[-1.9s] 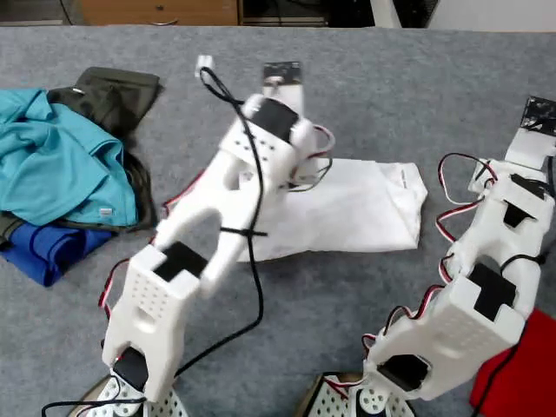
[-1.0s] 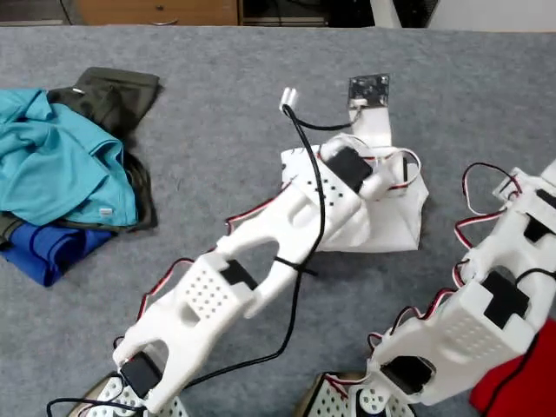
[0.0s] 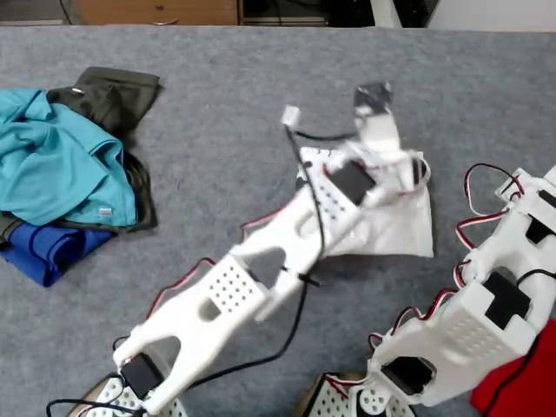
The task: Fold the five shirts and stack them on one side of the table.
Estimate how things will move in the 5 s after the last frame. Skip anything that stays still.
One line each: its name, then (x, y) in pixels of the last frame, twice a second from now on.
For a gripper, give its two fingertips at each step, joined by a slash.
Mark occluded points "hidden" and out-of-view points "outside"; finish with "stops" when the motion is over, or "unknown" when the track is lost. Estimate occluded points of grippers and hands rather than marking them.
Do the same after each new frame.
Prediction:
left gripper: (386, 184)/(408, 182) (296, 163)/(311, 159) (279, 162)/(292, 158) (267, 160)/(278, 156) (265, 158)/(275, 154) (265, 158)/(275, 154) (265, 158)/(275, 154) (268, 159)/(281, 154) (293, 162)/(311, 158) (306, 162)/(318, 159) (301, 161)/(314, 158)
right gripper: (501, 215)/(511, 220) (480, 208)/(491, 211) (423, 191)/(436, 190) (380, 177)/(395, 173) (367, 187)/(380, 182) (381, 211)/(392, 208) (402, 229)/(412, 228) (419, 223)/(432, 224) (422, 223)/(437, 225) (421, 227)/(432, 229) (434, 198)/(446, 201)

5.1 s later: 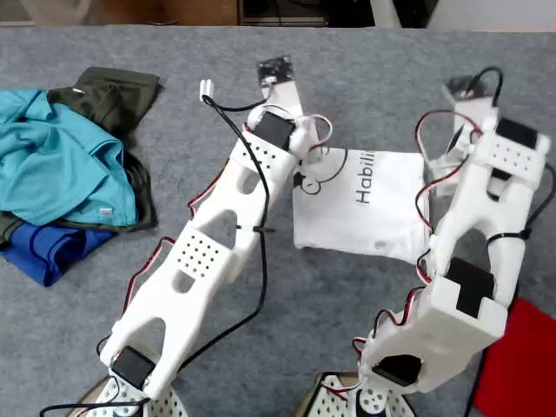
left gripper: (300, 161)/(314, 158) (310, 182)/(328, 183) (306, 203)/(326, 208) (298, 236)/(316, 242) (297, 238)/(311, 243) (296, 239)/(307, 242) (296, 227)/(306, 229) (294, 203)/(308, 205) (293, 180)/(309, 181) (293, 165)/(310, 166) (294, 159)/(309, 159)
right gripper: (436, 192)/(449, 195) (418, 170)/(431, 169) (415, 164)/(426, 162) (417, 163)/(424, 162) (417, 162)/(424, 161) (418, 162)/(425, 161) (419, 161)/(427, 160) (421, 160)/(430, 159) (422, 159)/(434, 159) (446, 157)/(463, 159) (477, 158)/(502, 163)

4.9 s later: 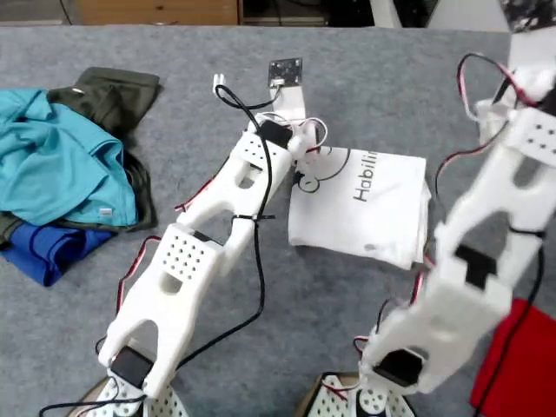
white printed shirt: (360, 204) (359, 204) (359, 203) (358, 202) (356, 201) (359, 200) (398, 222) (480, 283) (532, 348) (554, 368) (554, 374)
left gripper: (294, 159)/(309, 159) (295, 159)/(307, 159) (297, 158)/(306, 158) (297, 158)/(305, 158) (297, 158)/(305, 158) (286, 154)/(300, 150) (252, 127)/(273, 119) (197, 115)/(222, 112) (107, 118)/(138, 110) (40, 183)/(70, 174) (17, 214)/(44, 202)
right gripper: (482, 155)/(507, 160) (445, 179)/(470, 185) (407, 202)/(432, 211) (381, 216)/(403, 224) (376, 220)/(388, 225) (384, 221)/(391, 223) (428, 240)/(434, 244) (508, 312)/(513, 317) (551, 381)/(553, 388) outside outside

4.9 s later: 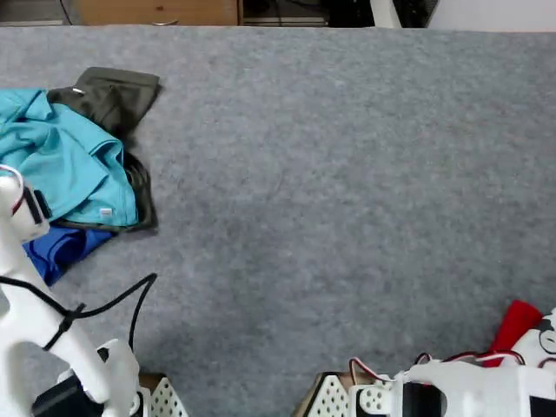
turquoise shirt: (54, 161) (54, 161) (52, 161) (65, 162) (124, 191) (194, 227) (229, 258) (240, 270) (240, 270) (254, 268) (302, 261)
left gripper: (20, 219)/(50, 208) (3, 193)/(20, 180) (6, 183)/(13, 177) (44, 159)/(50, 156) (143, 219)/(149, 218) (254, 301)/(261, 304) (228, 250)/(268, 265) (111, 221)/(147, 223) (48, 240)/(66, 232) (47, 251)/(61, 244) (79, 230)/(94, 226)
right gripper: outside outside outside (547, 282)/(554, 290) (532, 270)/(541, 279) (513, 255)/(524, 265) (471, 229)/(488, 238) (350, 232)/(371, 228) (279, 247)/(295, 238) (309, 237)/(318, 234) (408, 212)/(415, 215)

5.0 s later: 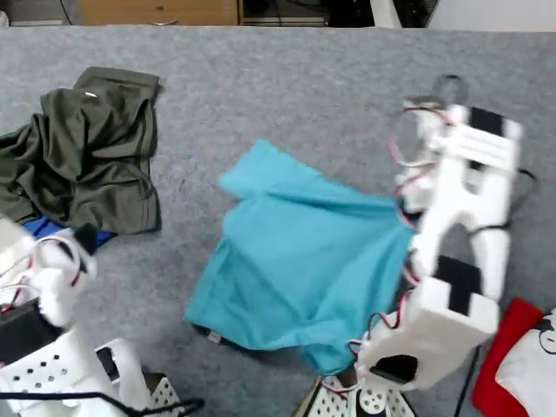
turquoise shirt: (302, 261) (332, 260) (349, 260) (343, 251) (325, 234) (296, 224) (267, 215) (262, 215) stops
left gripper: (79, 230)/(94, 226) (159, 249)/(182, 250) (218, 273)/(238, 276) (215, 262)/(222, 263) (174, 210)/(181, 210) (145, 195)/(152, 193) (116, 179)/(122, 176) (113, 190)/(119, 187) (116, 204)/(122, 201) (116, 204)/(122, 201) (115, 211)/(121, 208)
right gripper: (408, 212)/(415, 215) (458, 231)/(464, 235) (488, 240)/(497, 248) (483, 225)/(500, 237) (450, 217)/(467, 224) (384, 238)/(400, 235) (319, 258)/(332, 247) (319, 228)/(332, 217) (329, 198)/(342, 189) (312, 226)/(326, 210) (294, 257)/(305, 241)

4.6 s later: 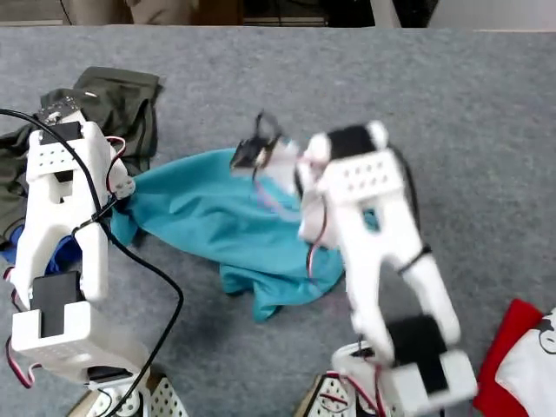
turquoise shirt: (262, 217) (262, 216) (261, 215) (260, 209) (259, 203) (258, 199) (260, 195) (263, 192) stops
left gripper: (116, 204)/(122, 201) (114, 213)/(120, 209) (112, 222)/(118, 218) (111, 225)/(117, 222) (115, 226)/(121, 222) (125, 226)/(131, 223) (145, 228)/(152, 225) stops
right gripper: (308, 231)/(322, 215) (290, 263)/(301, 247) (271, 295)/(280, 280) (267, 290)/(272, 280) (280, 258)/(285, 252) (294, 224)/(299, 218) (291, 188)/(296, 182) (300, 158)/(306, 153) (309, 153)/(320, 142) (305, 168)/(317, 158) (321, 164)/(335, 155)

